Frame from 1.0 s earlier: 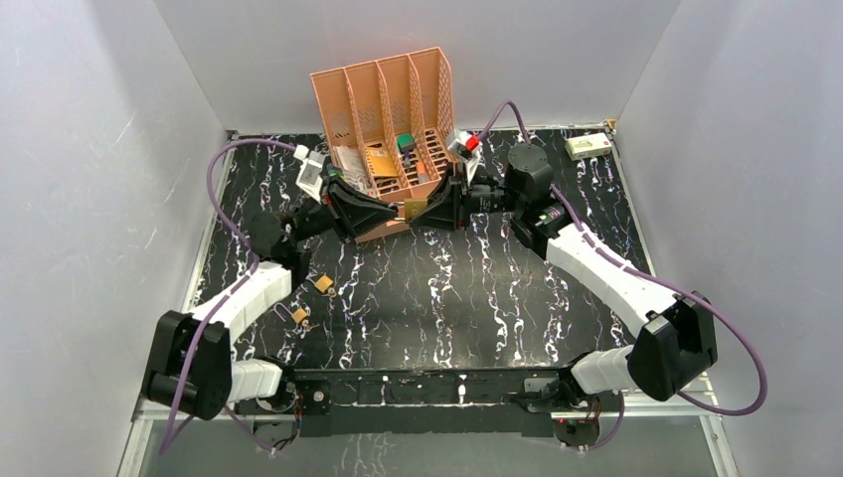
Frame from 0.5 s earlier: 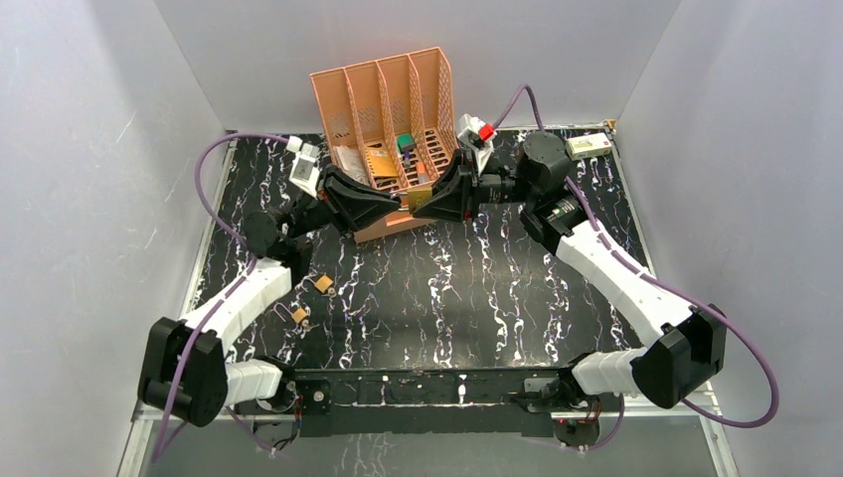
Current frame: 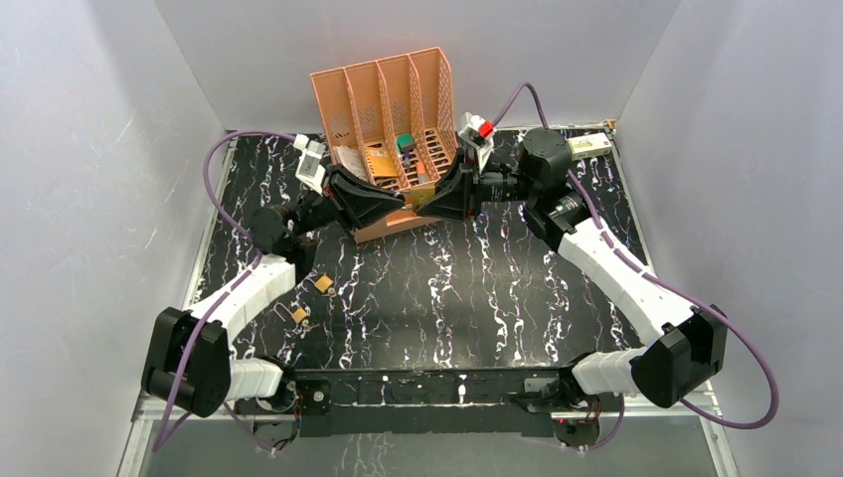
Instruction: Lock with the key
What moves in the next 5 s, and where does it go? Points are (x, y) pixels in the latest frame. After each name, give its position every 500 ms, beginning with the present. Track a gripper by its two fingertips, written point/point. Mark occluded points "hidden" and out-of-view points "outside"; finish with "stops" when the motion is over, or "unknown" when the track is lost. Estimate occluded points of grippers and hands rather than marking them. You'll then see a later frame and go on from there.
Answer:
robot's left gripper: (405, 198)/(405, 200) (412, 199)/(412, 201) (415, 204)/(415, 205) (414, 207)/(414, 208) (415, 210)/(415, 212) (413, 206)/(413, 208) (412, 202)/(412, 204) (411, 207)/(411, 208) (410, 209)/(411, 211) (411, 211)/(412, 212) (408, 221)/(409, 223)
robot's right gripper: (414, 210)/(414, 204) (419, 211)/(420, 205) (422, 215)/(422, 210) (421, 217)/(422, 211) (419, 214)/(419, 208) (415, 208)/(415, 202) (410, 201)/(410, 195) (409, 205)/(409, 199) (411, 217)/(410, 203) (418, 238)/(420, 201) (450, 228)/(457, 192)

